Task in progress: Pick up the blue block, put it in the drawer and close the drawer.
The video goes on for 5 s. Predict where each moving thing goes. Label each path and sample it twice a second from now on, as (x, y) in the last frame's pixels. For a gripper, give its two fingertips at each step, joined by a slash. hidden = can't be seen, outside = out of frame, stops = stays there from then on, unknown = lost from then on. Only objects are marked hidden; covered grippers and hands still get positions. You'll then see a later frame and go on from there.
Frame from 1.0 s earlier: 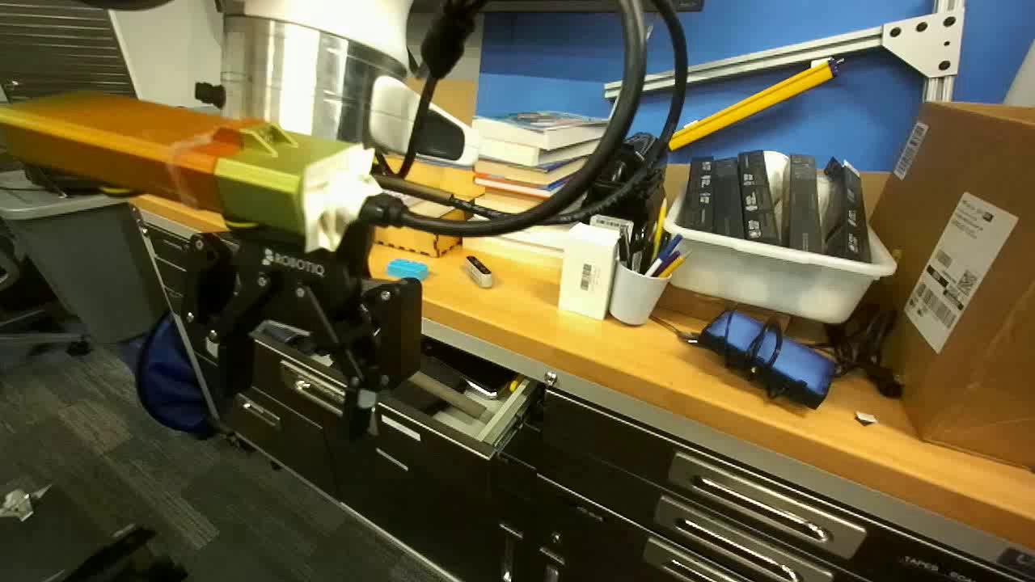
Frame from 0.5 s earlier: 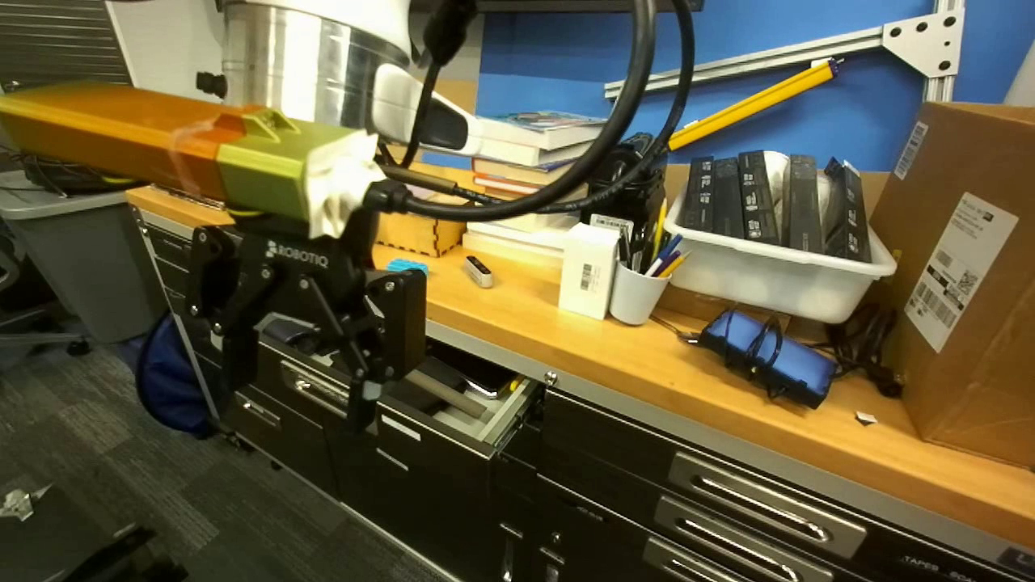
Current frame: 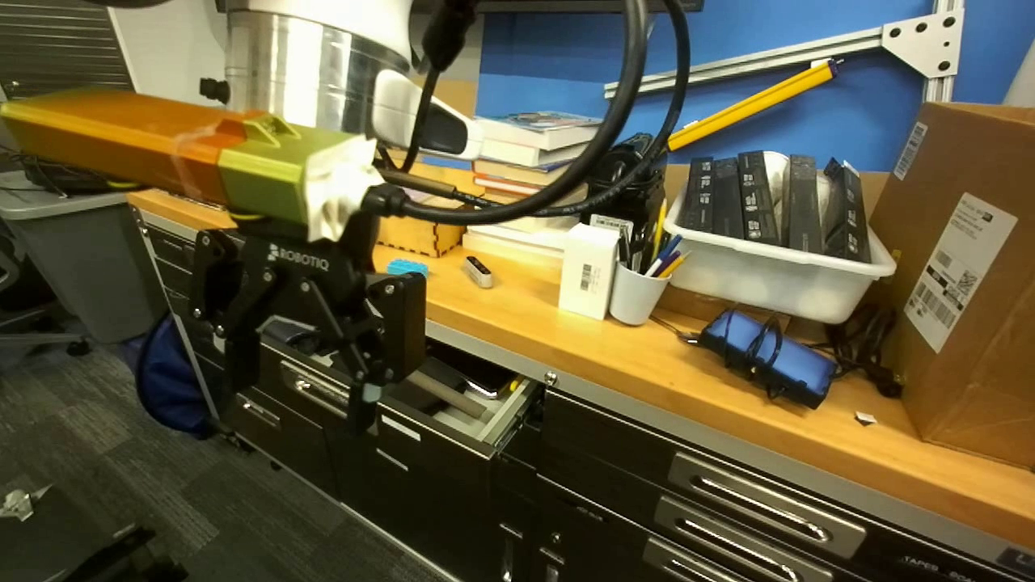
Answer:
blue block: (407, 270) (407, 270) (407, 270) (407, 270) (407, 270) (407, 270) (399, 282) (388, 304) (383, 331) (378, 359) (377, 369)
gripper: (357, 429)/(246, 391) (420, 328)/(345, 314) (443, 267)/(384, 260) (435, 266)/(383, 258) (424, 274)/(376, 267) (430, 274)/(386, 267) (430, 279)/(398, 273) (413, 313)/(377, 307) (401, 352)/(369, 343) (408, 352)/(367, 339) (391, 408)/(348, 388)

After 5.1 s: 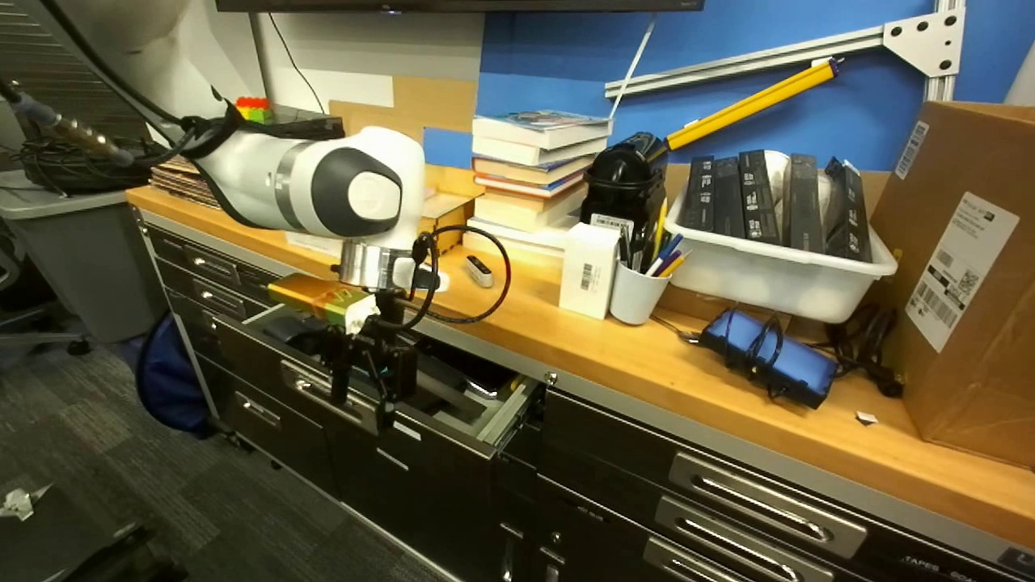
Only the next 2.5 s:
blue block: (377, 369) (382, 365) (414, 341) hidden hidden hidden
black drawer with silver handle: (378, 383) (381, 381) (403, 369) (412, 363) stops
gripper: (384, 427)/(340, 406) (381, 436)/(340, 418) (403, 388)/(369, 375) (421, 364)/(391, 351) (431, 345)/(399, 334) (402, 258)/(358, 249)

